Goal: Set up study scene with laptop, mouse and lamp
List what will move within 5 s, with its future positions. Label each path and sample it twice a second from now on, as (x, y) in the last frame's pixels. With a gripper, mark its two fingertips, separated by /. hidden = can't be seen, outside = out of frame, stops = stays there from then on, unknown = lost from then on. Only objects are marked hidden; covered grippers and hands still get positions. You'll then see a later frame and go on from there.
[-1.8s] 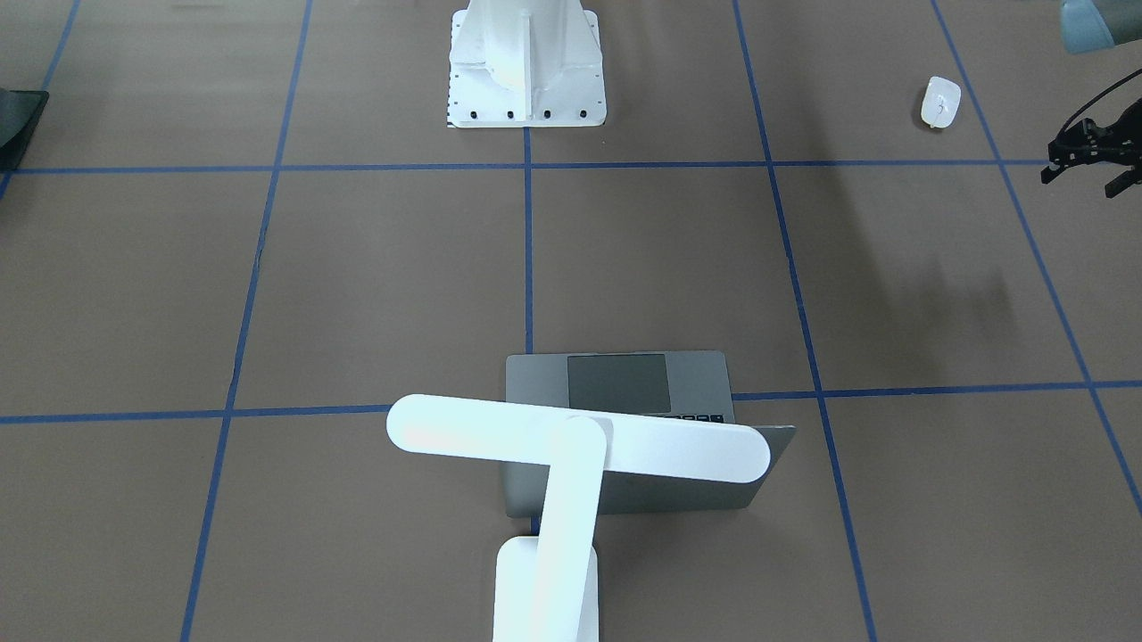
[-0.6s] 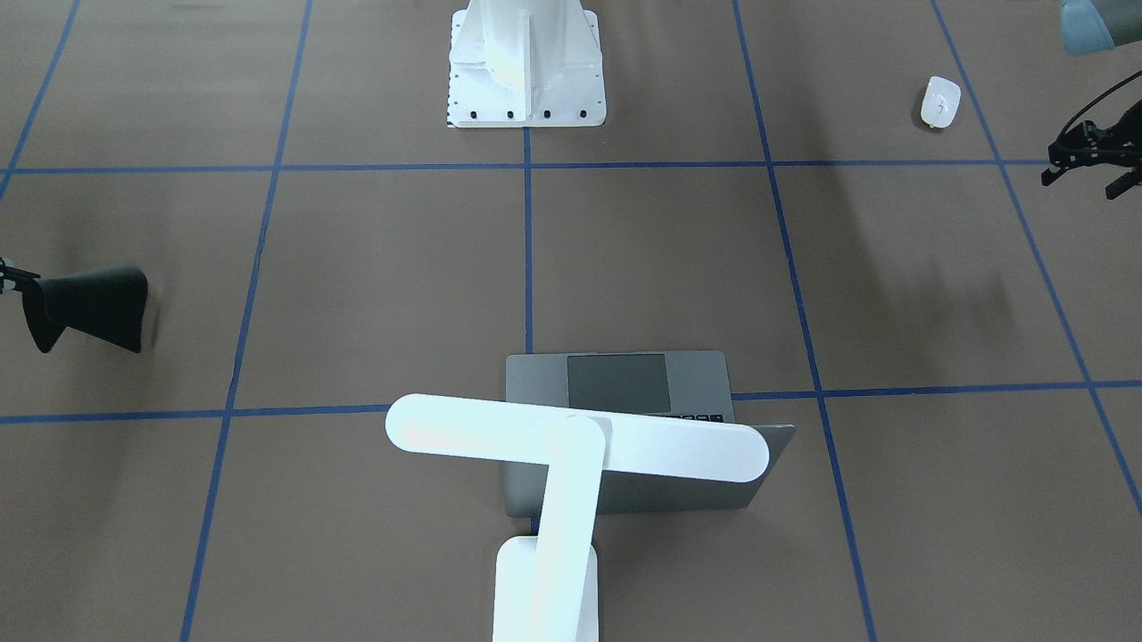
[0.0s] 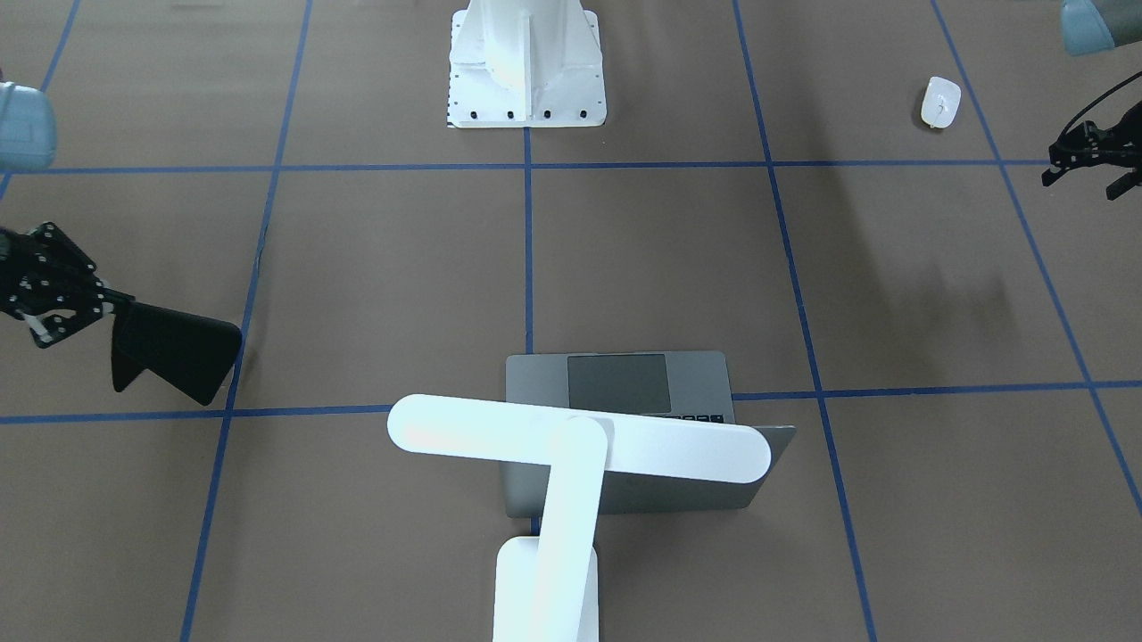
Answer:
black mouse pad: (175, 350) (246, 368) (277, 385) (284, 403) (284, 412) (282, 416) (281, 421) (301, 425) (332, 428) (370, 428) (376, 431)
robot's right gripper: (180, 315)/(180, 315) (241, 365)/(241, 364) (248, 425)/(248, 424) (263, 450)/(262, 450) (280, 459)/(280, 458) (248, 473)/(248, 472) (253, 476)/(253, 476) (322, 459)/(322, 459) (382, 446)/(382, 446) (405, 451)/(405, 451) (397, 460)/(397, 460)

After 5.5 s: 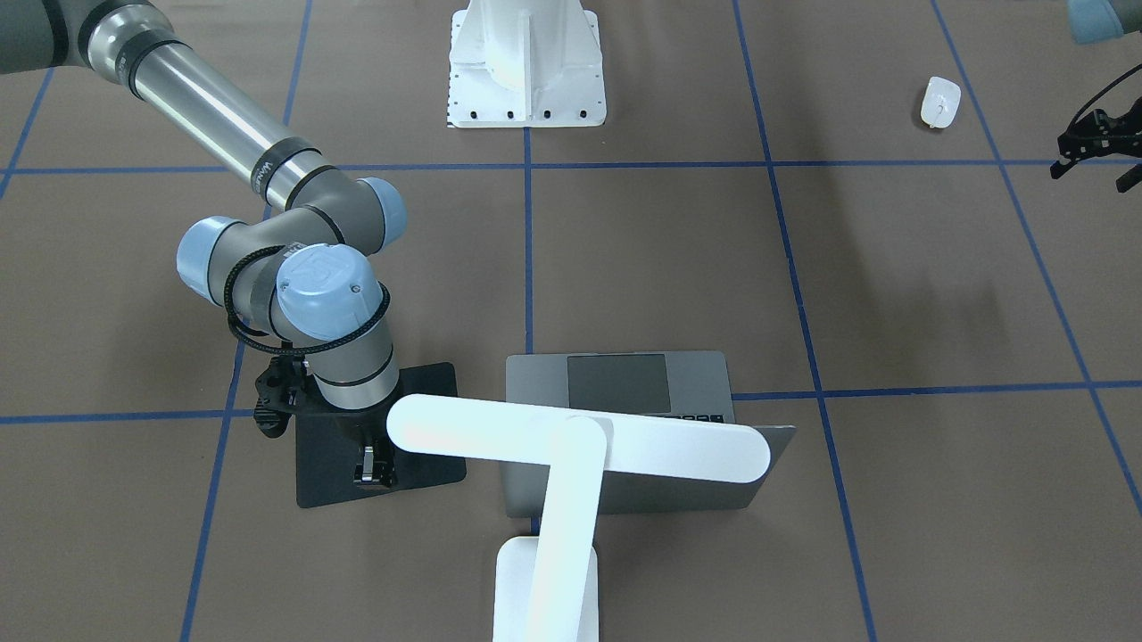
robot's left gripper: (1117, 188)/(1056, 174) (1121, 186)/(1058, 173) (1110, 167)/(1050, 151) (1093, 130)/(1037, 115) (1050, 118)/(997, 102) (1023, 108)/(971, 93) (1015, 102)/(964, 88) (994, 105)/(943, 92) (971, 101)/(922, 87) stops
robot's right gripper: (389, 483)/(393, 447) (364, 474)/(336, 422) (279, 446)/(226, 414) (146, 398)/(78, 386) (11, 325)/outside outside stops

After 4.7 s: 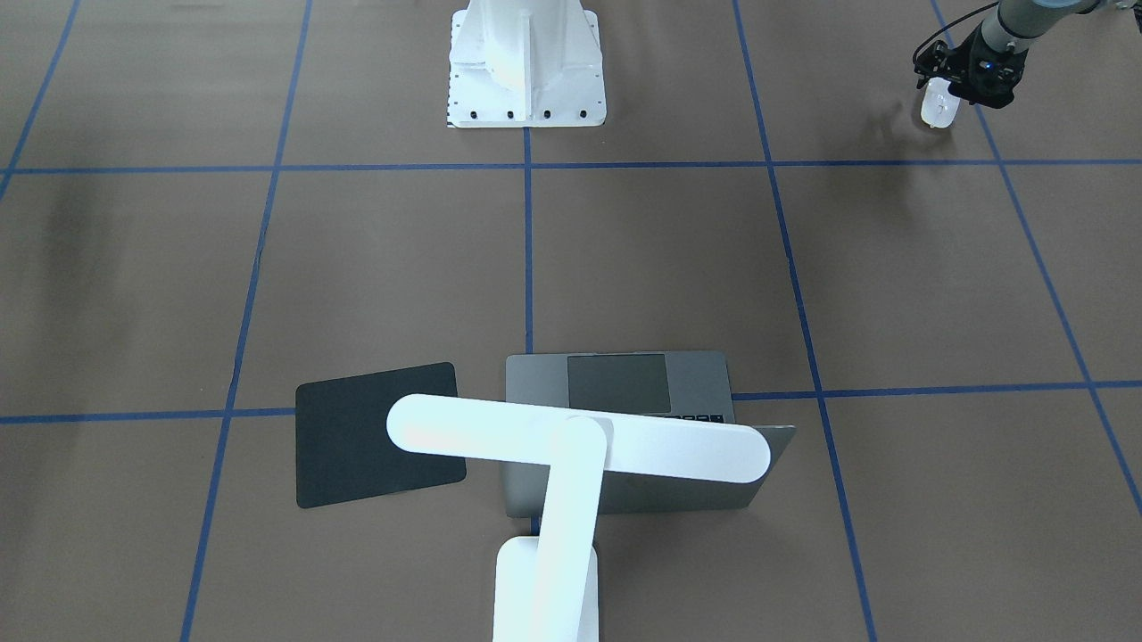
white computer mouse: (940, 102) (940, 102) (939, 102) (937, 102) (929, 87) (911, 91) (882, 116) (832, 159) (754, 190) (670, 218) (582, 264)
robot's left gripper: (968, 100)/(920, 84) (966, 100)/(919, 85) (958, 104)/(917, 90) (950, 102)/(920, 91) (939, 84)/(910, 72) (923, 81)/(893, 68) (892, 113)/(861, 102) (840, 156)/(808, 147) (772, 187)/(736, 180) (684, 209)/(644, 204) (598, 245)/(555, 243)

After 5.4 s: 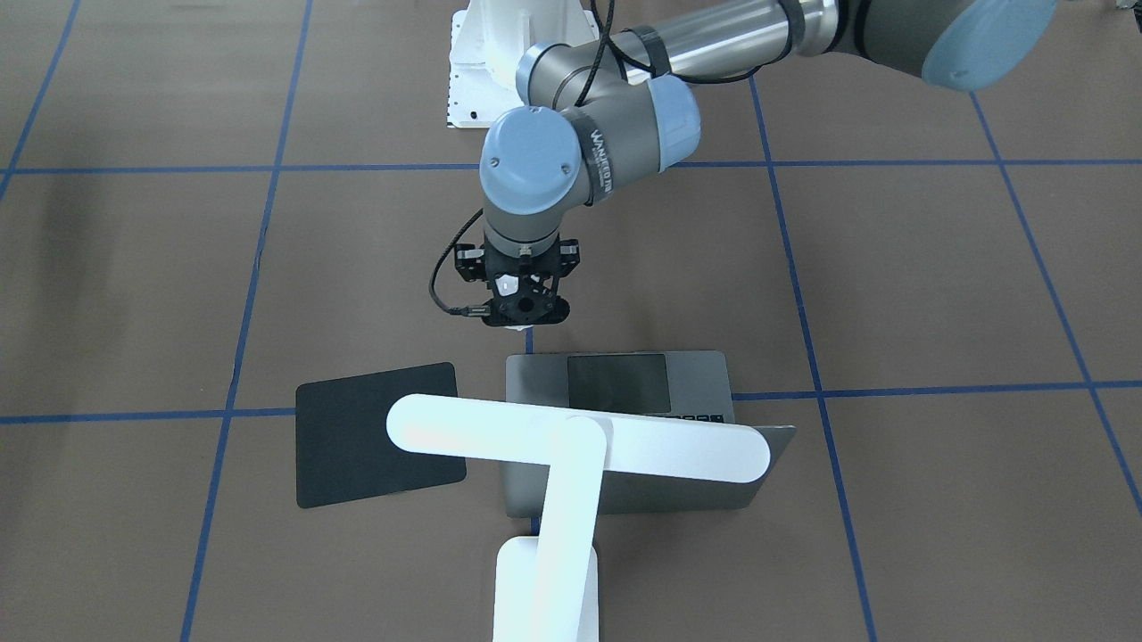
white computer mouse: (516, 300) hidden hidden hidden hidden hidden hidden hidden (421, 419) stops
robot's left gripper: (535, 282)/(491, 283) (488, 327)/(444, 332) (453, 360)/(409, 367) (435, 372)/(391, 380) (440, 389)/(396, 397) (441, 394)/(398, 402) (442, 394)/(396, 402) (451, 389)/(384, 401) (445, 385)/(376, 394) (472, 330)/(402, 334) (615, 281)/(545, 275)

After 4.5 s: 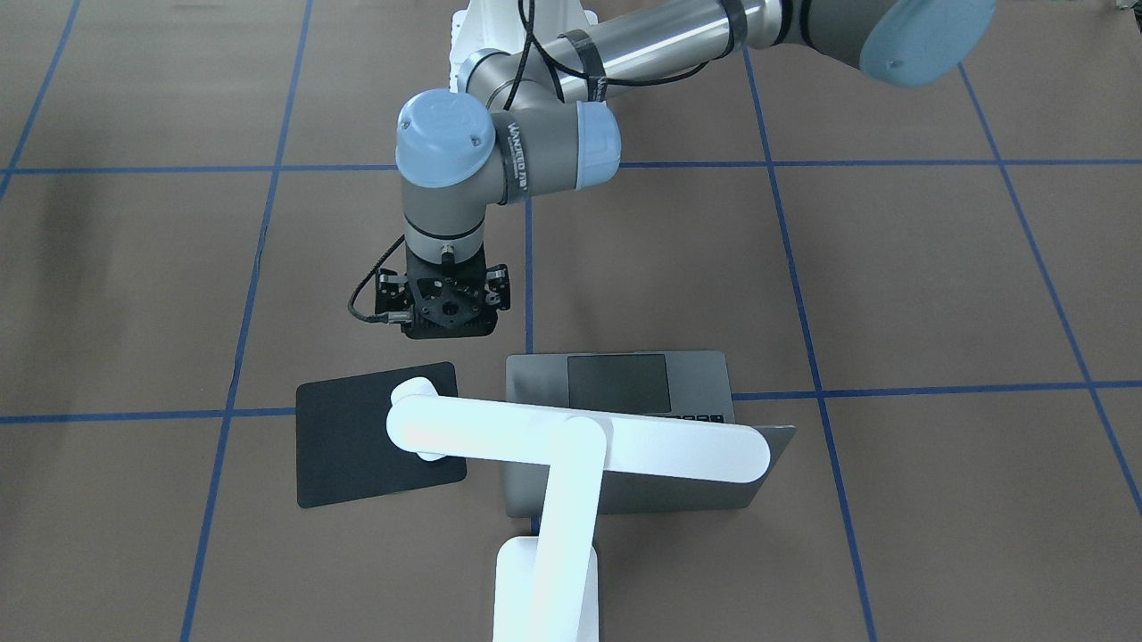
robot's left gripper: (478, 324)/(408, 327) (634, 278)/(564, 271) (843, 273)/(773, 256) (1054, 274)/(979, 253) outside/(1140, 235) outside outside outside stops

